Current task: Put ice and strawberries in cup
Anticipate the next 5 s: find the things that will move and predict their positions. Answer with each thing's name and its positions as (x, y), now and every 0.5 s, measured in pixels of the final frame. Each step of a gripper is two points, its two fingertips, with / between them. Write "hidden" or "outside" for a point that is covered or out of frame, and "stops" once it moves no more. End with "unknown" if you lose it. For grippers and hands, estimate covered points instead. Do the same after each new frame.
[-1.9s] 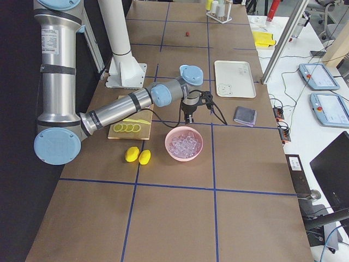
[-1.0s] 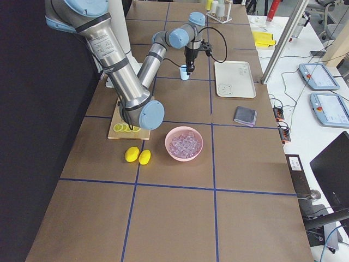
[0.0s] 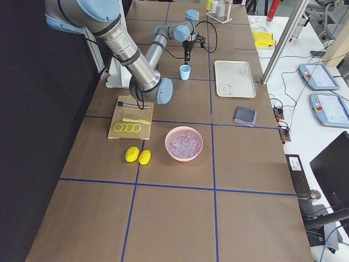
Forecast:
robot's left gripper: outside outside outside outside outside outside/(196, 4) (193, 9)/(194, 14) (190, 18)/(192, 23) (187, 25)/(188, 31) (188, 29)/(189, 35) (188, 31)/(189, 37)
robot's right gripper: (186, 62)/(186, 65) (186, 63)/(186, 65) (185, 64)/(186, 66) (185, 63)/(186, 68) (186, 61)/(187, 67) (194, 57)/(195, 67) (201, 69)/(204, 78) (208, 83)/(213, 94) (210, 91)/(215, 103) (210, 95)/(215, 107) (210, 95)/(215, 107)

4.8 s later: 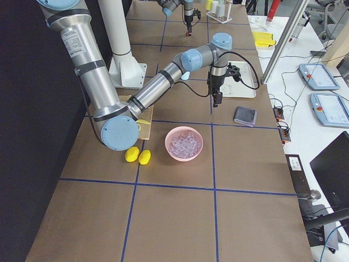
red strawberry: (187, 34) (187, 34) (187, 34) (186, 33) (185, 32) (184, 31) (186, 28) (187, 33) (187, 40) (188, 48) (187, 55)
robot's left gripper: (188, 31)/(189, 36) (188, 31)/(189, 37) (187, 31)/(188, 36) (187, 32)/(188, 36) (187, 33)/(187, 35) (184, 31)/(184, 32) (185, 27)/(186, 29) (190, 30)/(191, 31) (190, 38)/(191, 40) (187, 48)/(188, 51) (186, 56)/(186, 59)
robot's right gripper: (210, 95)/(215, 107) (210, 95)/(215, 107) (210, 95)/(215, 107) (210, 95)/(215, 107) (210, 95)/(215, 107) (210, 95)/(215, 107) (211, 102)/(216, 115) (205, 123)/(210, 138) (206, 142)/(211, 160) (206, 150)/(211, 168) (204, 154)/(208, 172)

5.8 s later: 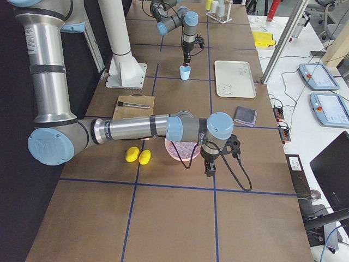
robot's left gripper: (185, 64)/(186, 67) (185, 65)/(186, 67) (185, 61)/(187, 68) (188, 57)/(189, 65) (193, 45)/(193, 53) (198, 29)/(198, 36) (204, 11)/(203, 18) outside/(205, 2) outside outside/(196, 0) outside/(196, 1)
robot's right gripper: (204, 153)/(207, 172) (204, 153)/(207, 172) (204, 153)/(207, 172) (204, 158)/(207, 177) (202, 165)/(205, 184) stops

